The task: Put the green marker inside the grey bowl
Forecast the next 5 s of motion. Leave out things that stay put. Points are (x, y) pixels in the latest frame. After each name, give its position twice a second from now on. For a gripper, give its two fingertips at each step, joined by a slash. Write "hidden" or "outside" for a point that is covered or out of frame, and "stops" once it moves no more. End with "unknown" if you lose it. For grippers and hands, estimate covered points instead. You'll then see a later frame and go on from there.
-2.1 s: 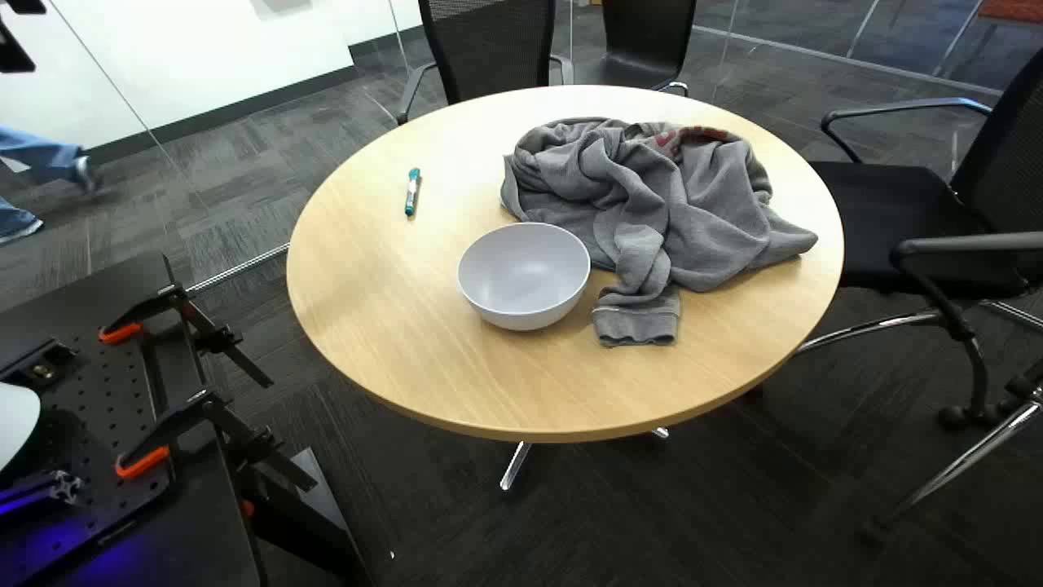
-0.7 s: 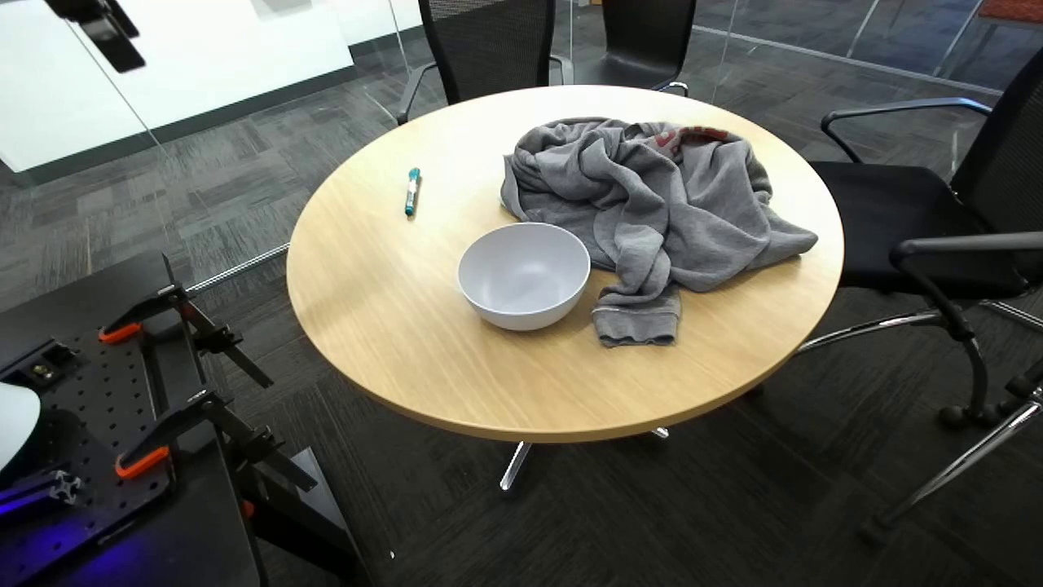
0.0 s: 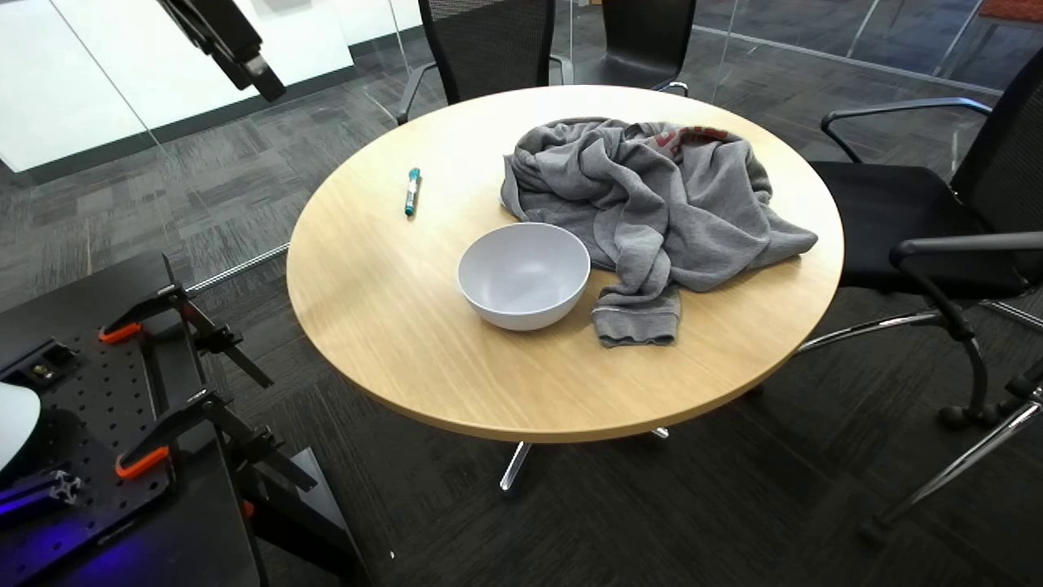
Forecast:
gripper: (279, 95)/(250, 85) (316, 132)/(275, 125) (323, 139)/(280, 133) (328, 138)/(283, 135) (374, 126)/(323, 132) (402, 135)/(352, 144) (418, 149)/(371, 159) (428, 164)/(381, 173) (430, 173)/(384, 181) (432, 179)/(388, 186) (424, 189)/(401, 193)

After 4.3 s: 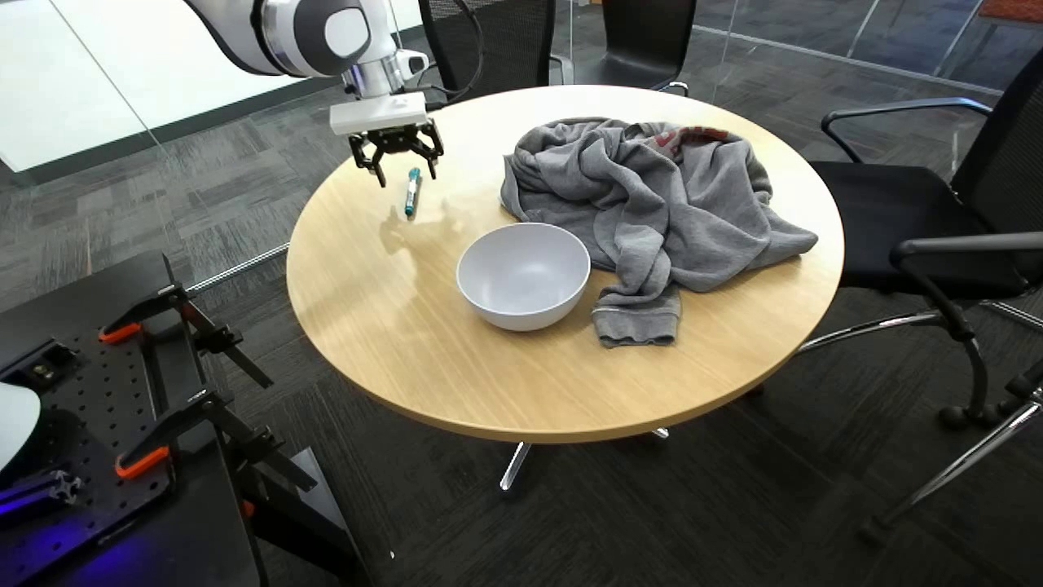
green marker: (412, 192) (412, 192) (412, 191) (412, 169) (411, 132) (407, 126) (418, 135) (437, 151) (456, 167) (481, 187) (507, 209)
gripper: (432, 176)/(387, 184) (428, 186)/(396, 191) (417, 193)/(409, 194) (420, 181)/(410, 182) (416, 135)/(407, 137) (411, 123)/(402, 122) (410, 147)/(404, 143) (412, 152)/(407, 148) (450, 174)/(447, 168) (491, 195)/(489, 187) (520, 219)/(519, 212)

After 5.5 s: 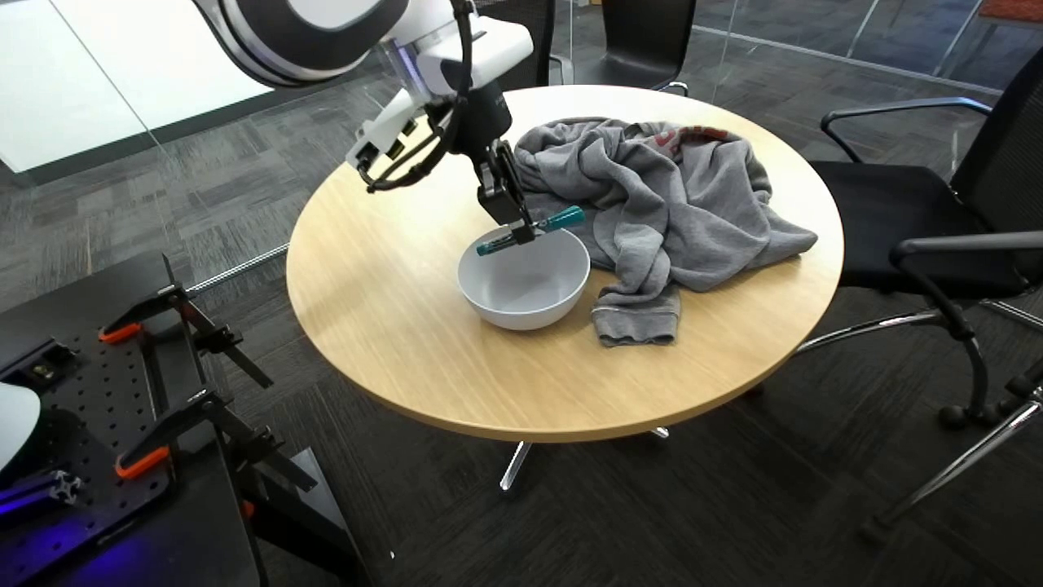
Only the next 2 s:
green marker: (531, 230) (529, 273) (528, 287) stops
gripper: (528, 239)/(527, 231) (532, 254)/(531, 237) (546, 226)/(544, 190) (541, 151)/(538, 117) (537, 148)/(533, 114)

